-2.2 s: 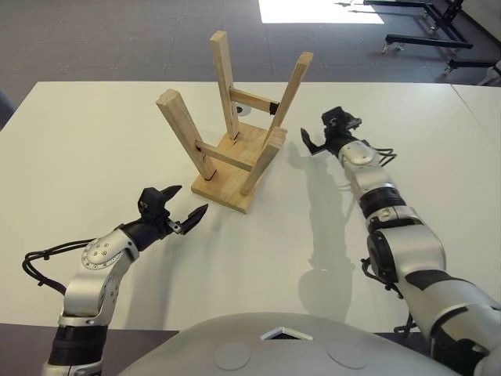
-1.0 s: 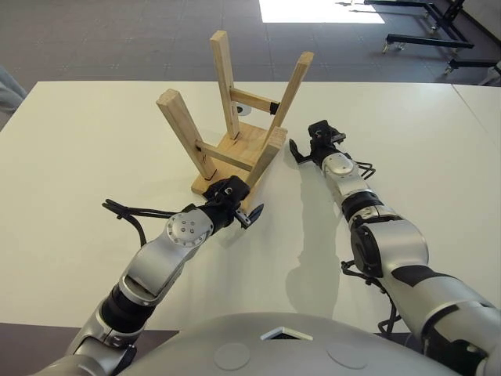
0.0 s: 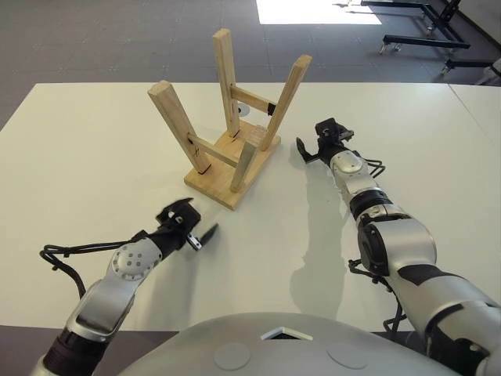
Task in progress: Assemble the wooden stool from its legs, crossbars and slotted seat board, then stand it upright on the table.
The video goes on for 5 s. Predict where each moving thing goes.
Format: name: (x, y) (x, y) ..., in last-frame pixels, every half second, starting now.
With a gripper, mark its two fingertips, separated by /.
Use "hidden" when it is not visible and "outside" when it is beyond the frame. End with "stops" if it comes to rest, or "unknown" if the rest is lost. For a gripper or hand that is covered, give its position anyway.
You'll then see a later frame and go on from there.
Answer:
wooden stool: (229, 135) (229, 135) (222, 122) (225, 122) (224, 121) (225, 129) (228, 142) (229, 141) (230, 140) (230, 140) (232, 152)
left gripper: (193, 198)/(218, 223) (218, 181)/(242, 205) (176, 167)/(204, 186) (130, 171)/(162, 186) (129, 162)/(165, 170) (145, 162)/(179, 171) (151, 174)/(182, 190) (132, 161)/(146, 202) (153, 158)/(164, 194) (181, 139)/(195, 169) (180, 145)/(192, 167)
right gripper: (297, 137)/(336, 123) (291, 132)/(330, 118) (284, 134)/(322, 119) (281, 143)/(319, 129) (277, 149)/(315, 133) (275, 171)/(306, 150) (276, 206)/(296, 179) (330, 156)/(333, 126) (302, 152)/(304, 121) (283, 143)/(282, 121) (287, 143)/(288, 126)

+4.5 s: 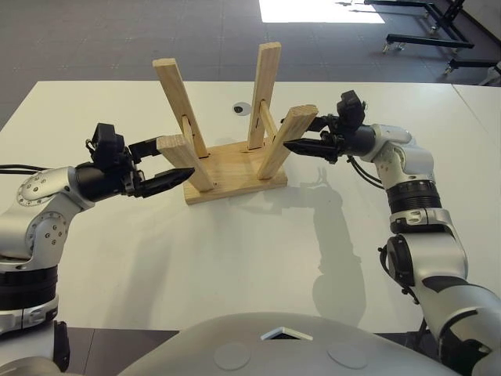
wooden stool: (230, 140) (232, 152) (234, 163) (234, 180) (236, 195) (239, 191) stops
left gripper: (181, 139)/(195, 169) (180, 145)/(192, 167) (179, 152)/(189, 166) (179, 137)/(186, 135) (186, 134)/(190, 125) (192, 133)/(196, 124) (192, 134)/(196, 123) (187, 133)/(191, 117) (172, 119)/(172, 92) (103, 111)/(100, 87) (102, 254)/(117, 293)
right gripper: (283, 143)/(282, 121) (287, 143)/(288, 126) (291, 142)/(293, 132) (278, 140)/(278, 140) (267, 136)/(266, 141) (264, 126)/(264, 133) (263, 115)/(262, 131) (268, 79)/(263, 111) (285, 66)/(282, 98) (341, 48)/(338, 73) (376, 218)/(379, 183)

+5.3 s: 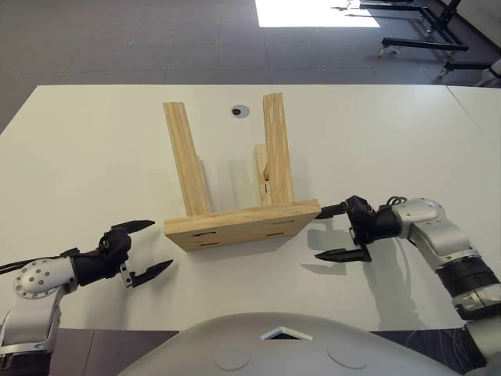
wooden stool: (237, 190) (237, 190) (236, 190) (234, 182) (232, 175) (231, 166) (232, 148) (229, 125) (228, 109) (230, 97) (229, 87)
left gripper: (156, 222)/(174, 259) (175, 216)/(192, 252) (184, 222)/(197, 251) (185, 216)/(197, 239) (185, 211)/(196, 226) (182, 198)/(191, 207) (182, 166)/(188, 166) (178, 133)/(182, 126) (173, 110)/(176, 98) (172, 87)/(175, 73) (163, 71)/(168, 43)
right gripper: (314, 255)/(308, 219) (299, 240)/(300, 212) (289, 229)/(294, 210) (291, 219)/(295, 202) (293, 208)/(295, 195) (294, 194)/(296, 184) (281, 168)/(283, 166) (269, 132)/(271, 138) (268, 103)/(270, 113) (272, 81)/(272, 93) (273, 67)/(272, 80)

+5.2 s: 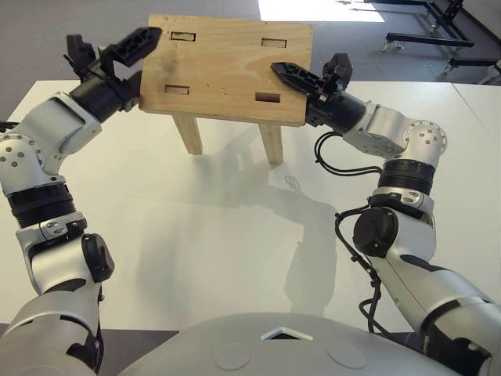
wooden stool: (227, 85) (211, 79) (206, 76) (204, 73) (218, 82) (224, 84) (222, 85) (224, 88) (227, 88) stops
left gripper: (155, 68)/(162, 29) (127, 53)/(132, 5) (110, 54)/(108, 7) (95, 60)/(85, 15) (107, 65)/(99, 21) (113, 69)/(106, 27) (116, 73)/(110, 31) (123, 78)/(118, 37) (126, 87)/(120, 48) (125, 90)/(120, 51) (96, 97)/(102, 65)
right gripper: (271, 65)/(270, 79) (248, 69)/(249, 82) (239, 62)/(240, 76) (233, 52)/(234, 67) (240, 52)/(240, 68) (244, 53)/(243, 69) (241, 54)/(240, 75) (240, 57)/(241, 95) (246, 55)/(245, 101) (260, 45)/(256, 97) (305, 59)/(315, 93)

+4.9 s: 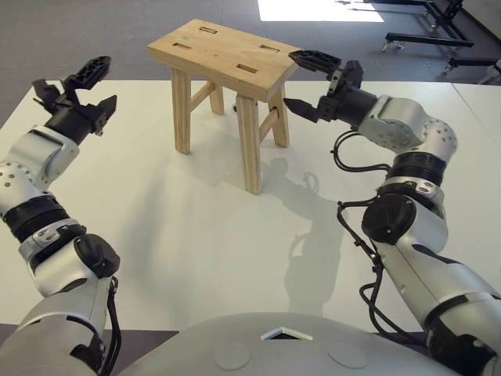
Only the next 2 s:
left gripper: (117, 95)/(110, 56) (16, 107)/(70, 102) (0, 118)/(41, 110) (14, 105)/(64, 99) (23, 96)/(78, 92)
right gripper: (288, 54)/(283, 99) (373, 81)/(444, 70) (339, 63)/(389, 60) (366, 60)/(420, 58) (382, 57)/(438, 56)

